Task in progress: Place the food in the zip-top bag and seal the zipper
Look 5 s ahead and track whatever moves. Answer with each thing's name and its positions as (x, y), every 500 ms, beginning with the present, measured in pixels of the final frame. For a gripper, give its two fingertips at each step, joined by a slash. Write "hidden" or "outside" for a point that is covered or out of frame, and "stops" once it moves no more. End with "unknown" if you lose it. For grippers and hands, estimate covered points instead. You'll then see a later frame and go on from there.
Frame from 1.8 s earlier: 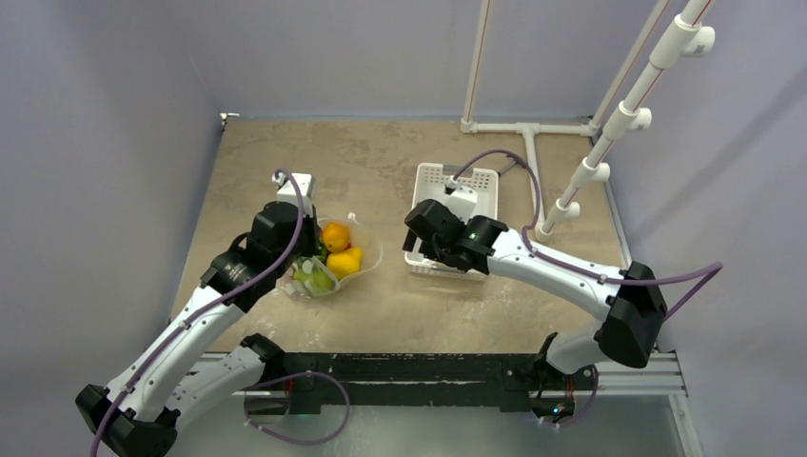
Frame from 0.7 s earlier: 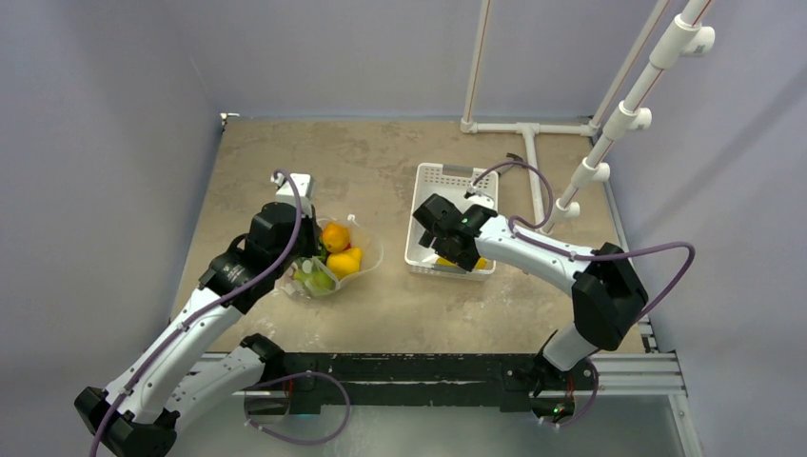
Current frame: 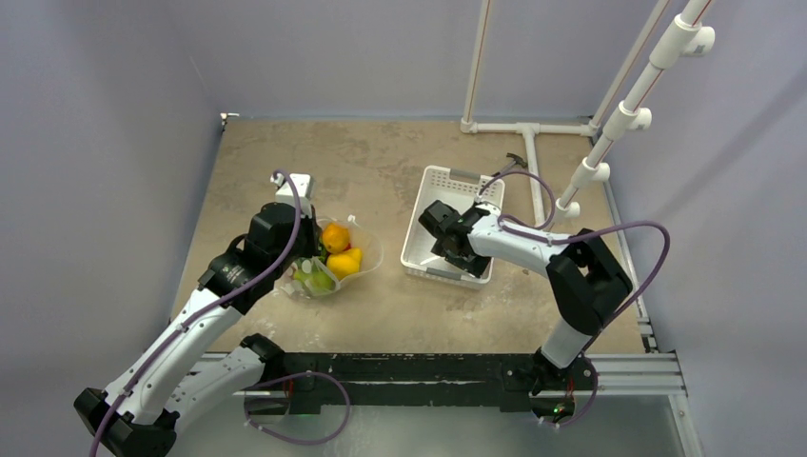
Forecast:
oblong yellow fruit: hidden hidden (469, 247) (467, 249) (465, 251) (460, 236) (415, 213) (380, 217) (357, 242) (344, 252) (335, 258)
robot's right gripper: (448, 254)/(474, 269) (449, 241)/(476, 257) (446, 226)/(477, 238) (448, 232)/(479, 237) (455, 239)/(480, 242) (455, 227)/(478, 231) (406, 198)/(431, 199) (363, 217)/(384, 208) (342, 252)/(360, 239) (338, 261)/(356, 248) (320, 263)/(340, 248)

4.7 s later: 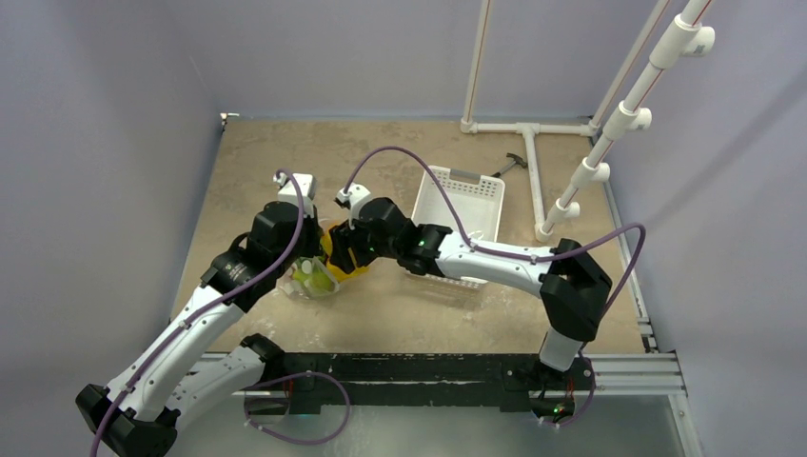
clear zip-top bag: (330, 258) (329, 258) (328, 259) (327, 259) (325, 258) (324, 258) (330, 255) (344, 248) (352, 245) (357, 244) (351, 253)
oblong yellow fruit: (339, 252) (331, 263) (323, 274) (321, 277) (320, 278) (319, 278) (324, 279) (342, 276) (352, 274) (354, 276) (340, 282)
yellow bell pepper: (345, 266) (346, 267) (347, 268) (344, 269) (343, 269) (342, 269) (345, 264) (358, 255) (368, 254) (372, 255) (362, 268)
golden-orange round fruit: (335, 236) (336, 237) (337, 237) (338, 239) (338, 239) (337, 239) (340, 235) (348, 228) (353, 225) (363, 225) (364, 238)
small green striped melon: hidden hidden hidden (311, 252) (311, 252) (311, 252) (316, 252) (327, 252) (337, 251) stops
light green fruit: (319, 280) (316, 280) (313, 280) (311, 280) (311, 280) (311, 280) (310, 280) hidden (370, 279) (375, 278) (377, 283)
red apple: hidden hidden hidden (328, 244) (328, 244) (327, 244) (337, 243) (357, 238) hidden hidden hidden
robot's left gripper: (321, 228)/(321, 228) (317, 228)/(317, 228) (319, 227)/(319, 227) (320, 228)/(320, 228) (320, 228)/(320, 228) (320, 228)/(320, 228) (318, 228)/(318, 228) (307, 224)/(307, 224) (335, 257)/(335, 257) (329, 228)/(329, 228) (329, 224)/(329, 224)
robot's right gripper: (332, 259)/(350, 246) (315, 265)/(344, 246) (320, 250)/(352, 234) (345, 251)/(375, 247) (369, 261)/(388, 264) (368, 264)/(377, 266) (366, 262)/(366, 262) (367, 227)/(367, 227) (375, 255)/(375, 255) (380, 227)/(380, 227) (369, 247)/(369, 247)

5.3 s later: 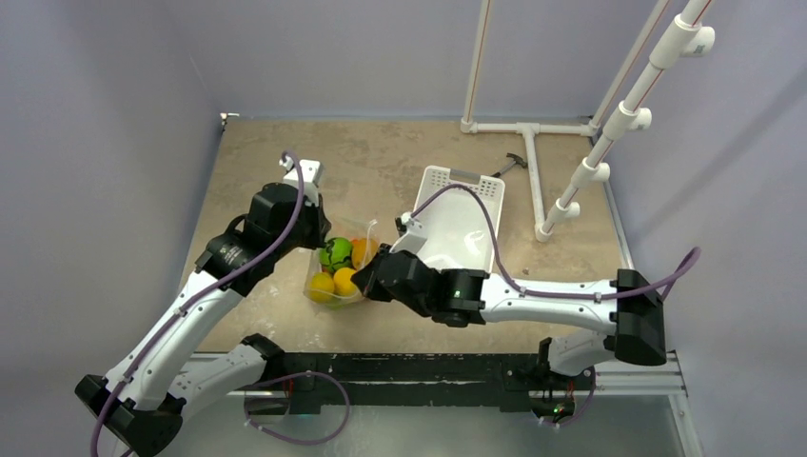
clear zip-top bag: (340, 264) (336, 263) (338, 264) (347, 275) (356, 285) (364, 293) (361, 301) (355, 308) (357, 307) (355, 311) (351, 321)
oblong yellow fruit: (322, 287) (316, 281) (320, 284) (326, 290) (333, 299) (339, 308) (337, 314) (330, 315) (331, 316) (329, 318) (326, 325)
yellow bell pepper: (347, 282) (341, 279) (349, 280) (357, 294) (363, 305) (371, 312) (368, 319) (359, 325) (361, 324) (360, 327) (360, 336)
golden-orange round fruit: (362, 252) (355, 252) (357, 254) (366, 268) (377, 281) (382, 288) (383, 297) (380, 305) (379, 303) (378, 307) (378, 315)
small green striped melon: (335, 254) (327, 249) (329, 252) (339, 259) (351, 268) (356, 277) (357, 283) (354, 288) (353, 288) (353, 291) (354, 299)
bright orange tangerine: (358, 246) (342, 236) (342, 237) (357, 248) (376, 259) (381, 264) (383, 271) (386, 278) (383, 276) (383, 276) hidden
robot's left gripper: (330, 223)/(330, 223) (328, 223)/(328, 223) (328, 227)/(328, 227) (340, 235)/(340, 235) (352, 247)/(352, 247) (361, 257)/(361, 257) (358, 264)/(358, 264) (356, 267)/(356, 267) (356, 267)/(356, 267) (351, 270)/(352, 271) (331, 261)/(345, 279)
robot's right gripper: (354, 276)/(354, 276) (347, 277)/(362, 282) (363, 253)/(382, 254) (375, 234)/(397, 221) (388, 271)/(398, 246) (392, 293)/(395, 269) (393, 293)/(396, 270) (386, 304)/(385, 282) (381, 299)/(381, 295) (380, 295)/(380, 295) (380, 306)/(380, 306)

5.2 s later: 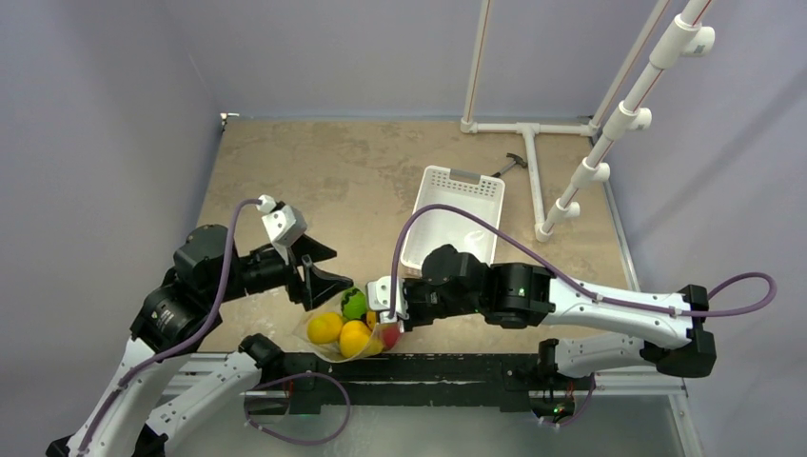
clear zip-top bag: (349, 326) (355, 332) (361, 338) (361, 336) (354, 328) (346, 320) (338, 314) (339, 311) (340, 307) (342, 309) (343, 313)
oblong yellow fruit: (324, 328) (327, 335) (329, 342) (327, 338) (326, 340) (318, 333) (308, 321) (309, 317) (310, 313) (308, 314) (304, 319)
yellow bell pepper: (359, 340) (361, 348) (362, 357) (361, 355) (363, 346) (357, 338) (347, 332) (351, 327) (354, 322) (353, 325) (348, 332)
golden-orange round fruit: (378, 319) (385, 325) (392, 331) (392, 327) (385, 316) (377, 307) (371, 300) (374, 293) (377, 286) (377, 288) (375, 295)
small green striped melon: (354, 303) (358, 312) (362, 321) (358, 318) (355, 310) (348, 304) (341, 299) (342, 296) (344, 293) (342, 296) (340, 302)
red apple: (386, 333) (390, 344) (395, 355) (395, 352) (394, 336) (386, 326) (376, 321) (379, 317) (382, 312) (382, 316) (379, 326)
bright orange tangerine: hidden hidden (415, 333) (417, 332) hidden hidden (390, 302) hidden hidden hidden (395, 303)
robot's left gripper: (340, 256)/(353, 281) (369, 270)/(373, 299) (374, 282)/(372, 317) (376, 284)/(375, 315) (372, 285)/(374, 312) (368, 278)/(373, 305) (361, 273)/(369, 295) (360, 272)/(366, 287) (361, 279)/(361, 279) (360, 285)/(360, 285) (359, 292)/(359, 292)
robot's right gripper: (381, 311)/(381, 311) (378, 313)/(378, 313) (377, 316)/(377, 316) (374, 310)/(374, 310) (370, 297)/(370, 297) (363, 286)/(363, 286) (357, 274)/(357, 274) (364, 264)/(364, 264) (368, 260)/(368, 260) (375, 264)/(384, 250) (393, 288)/(400, 260)

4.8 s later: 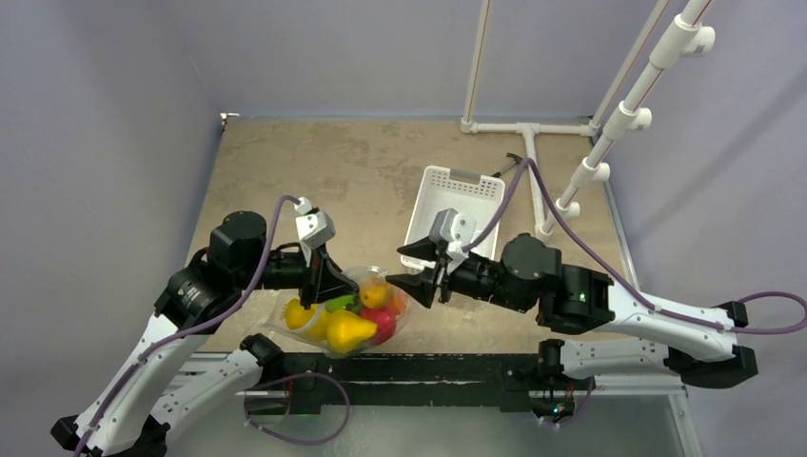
clear zip-top bag: (343, 312) (342, 316) (340, 321) (339, 322) (339, 323) (363, 323) (370, 330) (371, 336) (370, 341) stops
oblong yellow fruit: (305, 318) (303, 320) (300, 322) (299, 322) (299, 323) (324, 322) (332, 328) (333, 332) stops
yellow bell pepper: (349, 331) (346, 335) (343, 338) (341, 339) (341, 340) (356, 338) (360, 346) (361, 352) (360, 358) stops
golden-orange round fruit: (376, 293) (374, 298) (373, 303) (372, 306) (371, 307) (387, 312) (392, 321) (392, 326) (391, 331) stops
small green striped melon: (340, 300) (340, 304) (339, 307) (337, 308) (338, 309) (358, 309) (364, 319) (365, 324) stops
red apple: (380, 324) (378, 328) (377, 332) (376, 333) (375, 333) (394, 336) (399, 346) (399, 351) (398, 357) stops
bright orange tangerine: (395, 302) (397, 305) (398, 309) (395, 313) (394, 316) (421, 321) (428, 330) (426, 334) stops
robot's left gripper: (360, 289)/(360, 289) (358, 295)/(358, 295) (356, 298)/(356, 298) (355, 299)/(355, 299) (355, 300)/(355, 300) (349, 289)/(350, 315) (361, 283)/(361, 305) (366, 293)/(364, 313) stops
robot's right gripper: (385, 276)/(395, 252) (385, 300)/(390, 270) (368, 301)/(372, 273) (360, 298)/(362, 286) (360, 293)/(360, 293) (362, 296)/(362, 296) (364, 307)/(364, 307) (366, 314)/(366, 314) (364, 320)/(364, 320) stops

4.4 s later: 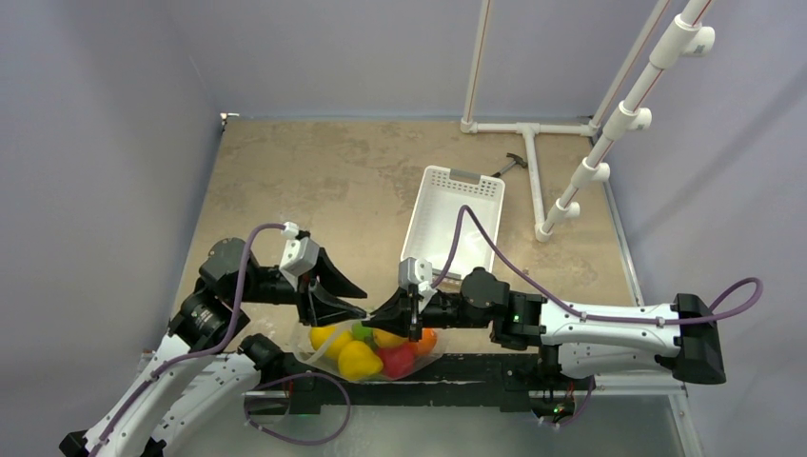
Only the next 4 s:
robot's right gripper: (362, 323)/(362, 323) (362, 322)/(362, 322) (362, 317)/(362, 317) (361, 314)/(361, 314) (368, 306)/(368, 306) (382, 297)/(383, 294) (377, 320)/(382, 294) (368, 328)/(373, 297) (355, 336)/(356, 308)

